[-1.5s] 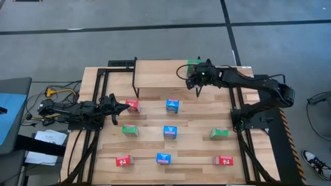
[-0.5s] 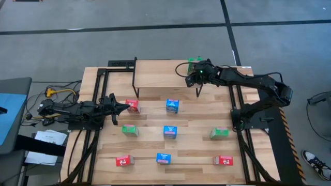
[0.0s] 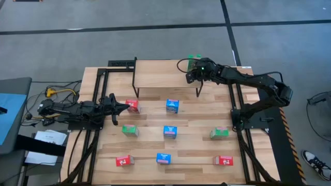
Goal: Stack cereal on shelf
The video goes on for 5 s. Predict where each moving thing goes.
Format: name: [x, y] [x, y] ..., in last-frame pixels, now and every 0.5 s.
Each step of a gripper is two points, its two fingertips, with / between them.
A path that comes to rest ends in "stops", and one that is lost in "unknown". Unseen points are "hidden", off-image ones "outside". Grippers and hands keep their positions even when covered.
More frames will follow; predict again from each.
robot's right gripper: [189, 72]/[193, 70] [188, 71]/[192, 70] [189, 70]/[193, 69] [189, 70]/[193, 69] [185, 74]/[189, 72] [183, 80]/[186, 77] [198, 96]/[201, 88] [212, 112]/[214, 104] [224, 128]/[224, 118] [226, 133]/[226, 123] [225, 136]/[225, 126]

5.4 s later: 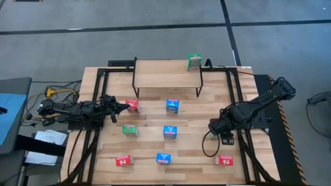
green cereal box: [219, 133] hidden hidden hidden hidden [213, 128] [208, 115] [198, 93] [195, 65] [193, 55] [191, 58]
robot's right gripper: [223, 136]/[223, 126] [222, 136]/[221, 126] [221, 136]/[221, 126] [222, 136]/[223, 127] [223, 136]/[223, 130] [218, 132]/[219, 126] [209, 122]/[211, 116] [202, 96]/[204, 90] [201, 66]/[204, 60] [199, 57]/[202, 51] [197, 64]/[198, 58]

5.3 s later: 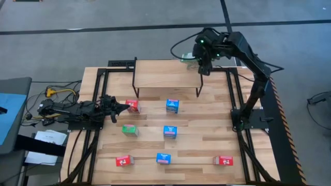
green cereal box: [191, 58] [190, 60] [188, 61] [187, 64] [189, 69] [191, 70] [192, 71] [195, 72] stops
robot's right gripper: [198, 62]/[200, 56] [198, 62]/[199, 56] [196, 66]/[197, 59] [195, 67]/[196, 61] [196, 73]/[197, 67] [198, 75]/[199, 69] [199, 73]/[200, 68] [201, 72]/[203, 66] [205, 78]/[206, 72] [204, 77]/[205, 71] [202, 77]/[203, 71]

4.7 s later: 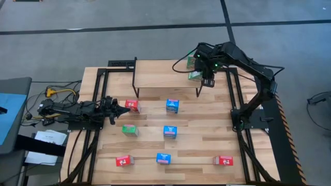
robot's right gripper: [204, 77]/[205, 71] [203, 76]/[204, 70] [202, 76]/[203, 69] [201, 75]/[202, 67] [200, 74]/[201, 66] [200, 73]/[200, 65] stops

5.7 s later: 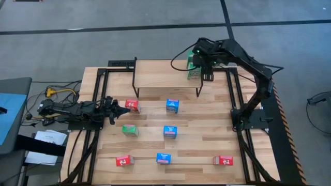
robot's right gripper: [202, 71]/[203, 62] [198, 83]/[201, 74] [195, 97]/[197, 88] [195, 101]/[198, 92] [197, 104]/[200, 92] [204, 115]/[203, 102] [205, 119]/[204, 106] [184, 105]/[186, 92] [187, 99]/[190, 87] [184, 108]/[187, 96] [179, 111]/[182, 99]

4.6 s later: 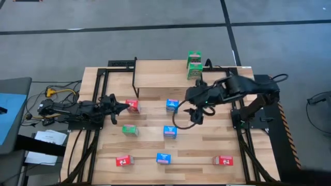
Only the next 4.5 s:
robot's left gripper: [130, 106]/[130, 106] [129, 104]/[130, 108] [128, 99]/[130, 106] [128, 99]/[129, 106] [123, 97]/[121, 105] [124, 104]/[122, 114] [126, 119]/[123, 130] [129, 123]/[127, 134] stops

